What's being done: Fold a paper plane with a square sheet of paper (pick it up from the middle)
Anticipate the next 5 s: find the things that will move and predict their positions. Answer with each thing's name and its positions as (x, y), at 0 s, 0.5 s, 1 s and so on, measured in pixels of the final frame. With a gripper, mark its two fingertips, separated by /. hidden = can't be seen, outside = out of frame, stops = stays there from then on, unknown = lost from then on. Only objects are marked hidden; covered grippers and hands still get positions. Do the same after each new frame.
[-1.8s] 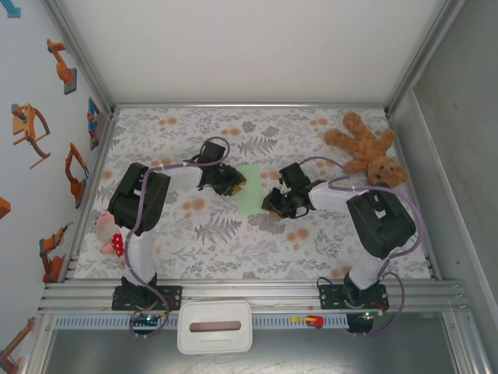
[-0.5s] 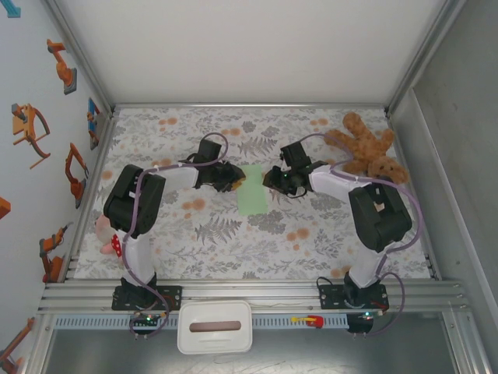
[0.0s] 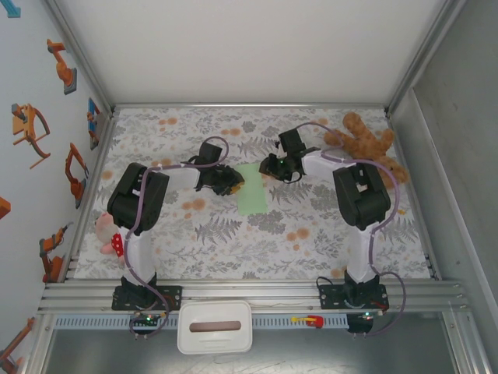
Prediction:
robot's right gripper: (261, 171)/(267, 174) (257, 164)/(263, 167) (254, 164)/(259, 166) (255, 165)/(260, 167) (253, 168)/(257, 170) (255, 172)/(259, 174) (256, 176)/(260, 178) (259, 188)/(262, 189) (262, 196)/(264, 198) (264, 201)/(266, 202) (262, 189)/(267, 192)

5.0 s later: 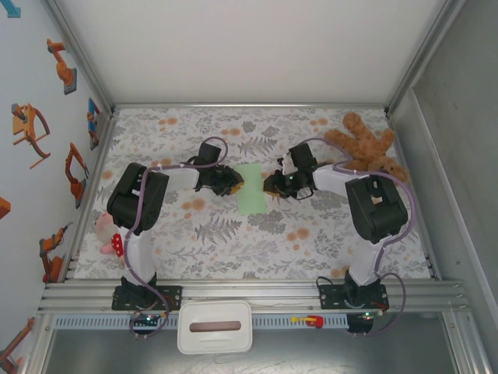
robot's right gripper: (262, 190)/(267, 192) (255, 163)/(262, 166) (254, 163)/(259, 165) (254, 165)/(259, 167) (254, 164)/(259, 166) (253, 170)/(256, 171) (254, 173)/(259, 175) (255, 182)/(260, 185) (259, 197)/(262, 199) (261, 203)/(262, 205) (261, 205)/(263, 207)

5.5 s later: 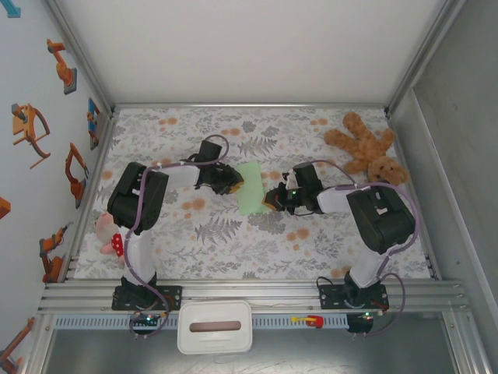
robot's right gripper: (262, 202)/(262, 202) (263, 204)/(263, 204) (265, 205)/(265, 205) (253, 193)/(253, 193) (249, 196)/(249, 196) (248, 193)/(248, 193) stops

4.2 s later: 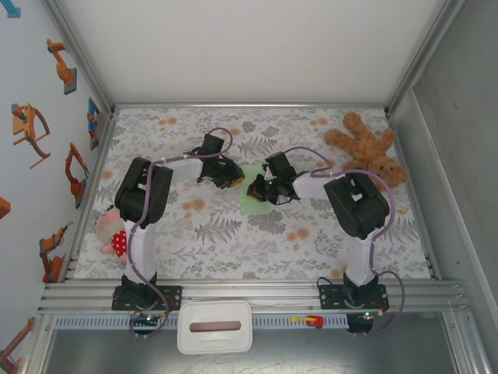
robot's left gripper: (241, 182)/(244, 179) (241, 182)/(244, 179) (241, 182)/(244, 179) (241, 181)/(244, 179) (241, 182)/(244, 179) (241, 181)/(244, 179) (221, 170)/(226, 166) (223, 182)/(228, 178) (243, 187)/(243, 187) (245, 190)/(246, 190) (244, 193)/(245, 193)

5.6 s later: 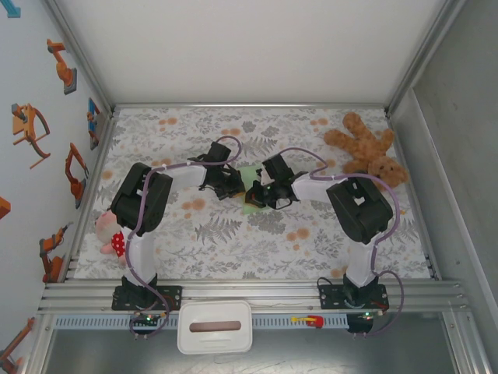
robot's left gripper: (244, 193)/(244, 193) (244, 193)/(244, 193) (244, 193)/(244, 193) (244, 193)/(244, 193) (244, 193)/(244, 193) (243, 193)/(244, 193) (243, 192)/(244, 192) (248, 203)/(250, 201) (250, 209)/(251, 208) stops
robot's right gripper: (245, 202)/(245, 202) (246, 207)/(246, 207) (245, 208)/(245, 208) (244, 213)/(244, 213) (245, 213)/(245, 213) (250, 192)/(250, 192) (256, 195)/(256, 195) stops

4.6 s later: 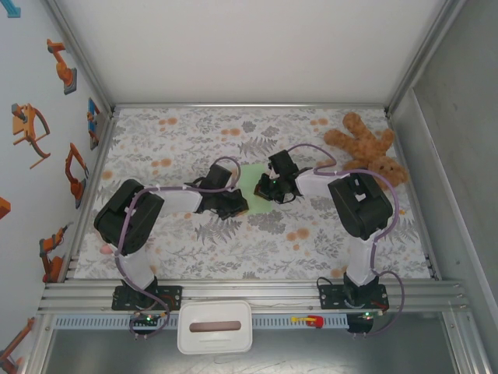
green folded paper: (255, 189) (255, 189) (255, 189) (255, 189) (255, 189) (255, 189) (255, 189) (254, 189) (254, 188) (254, 177) (244, 145)
robot's left gripper: (247, 210)/(248, 210) (248, 208)/(248, 207) (248, 208)/(248, 207) (247, 208)/(248, 207) (247, 208)/(248, 207) (246, 188)/(249, 186) (243, 192)/(246, 190) (243, 192)/(246, 190) (242, 191)/(245, 189) (219, 177)/(226, 169) (228, 166)/(235, 154)
robot's right gripper: (256, 194)/(257, 194) (256, 194)/(256, 194) (255, 190)/(255, 191) (254, 194)/(254, 194) (276, 178)/(276, 178) (265, 186)/(272, 191) (258, 192)/(263, 197) (256, 192)/(259, 195) (254, 191)/(254, 191) (253, 178)/(253, 178) (246, 149)/(246, 149)

